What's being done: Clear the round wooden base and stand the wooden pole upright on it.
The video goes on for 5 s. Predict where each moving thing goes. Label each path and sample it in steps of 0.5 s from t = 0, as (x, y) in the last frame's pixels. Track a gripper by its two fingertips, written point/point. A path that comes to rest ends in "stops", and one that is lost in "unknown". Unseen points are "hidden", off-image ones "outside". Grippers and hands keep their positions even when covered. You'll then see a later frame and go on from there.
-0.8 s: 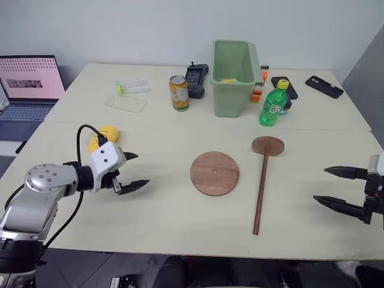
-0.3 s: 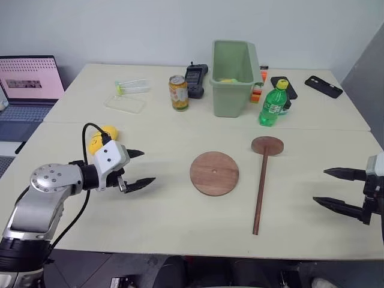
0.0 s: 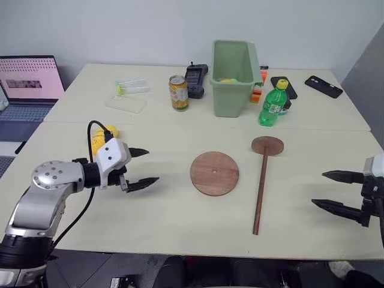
wooden pole with round top: (264, 171) (264, 171) (264, 171) (264, 171) (264, 171) (268, 172) (253, 129) (235, 101) (227, 106) (219, 111) (217, 114)
left gripper: (149, 152)/(160, 178) (158, 145)/(167, 172) (209, 150)/(210, 183) (224, 156)/(223, 189) (220, 159)/(220, 191) (218, 159)/(219, 191) (198, 149)/(203, 179) (171, 153)/(178, 181) (174, 155)/(179, 184) (177, 157)/(180, 187) (177, 158)/(180, 188)
right gripper: (322, 174)/(311, 200) (318, 165)/(304, 189) (292, 157)/(273, 165) (273, 151)/(256, 157) (264, 151)/(255, 157) (260, 151)/(256, 157) (241, 112)/(236, 116) (220, 89)/(214, 92) (215, 98)/(209, 102) (209, 107)/(204, 111) (208, 113)/(203, 116)

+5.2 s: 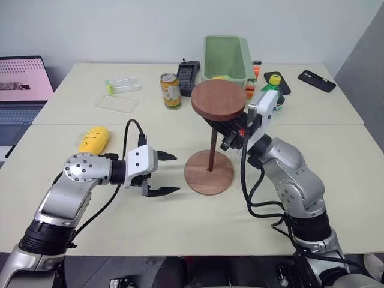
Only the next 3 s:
left gripper: (177, 158)/(180, 188) (176, 159)/(180, 188) (178, 159)/(181, 188) (179, 158)/(182, 187) (181, 156)/(184, 186) (181, 153)/(186, 182) (180, 145)/(187, 174)
right gripper: (208, 114)/(203, 118) (205, 119)/(200, 123) (205, 122)/(199, 127) (203, 124)/(196, 132) (202, 126)/(193, 136) (212, 131)/(201, 146) (237, 146)/(229, 167)

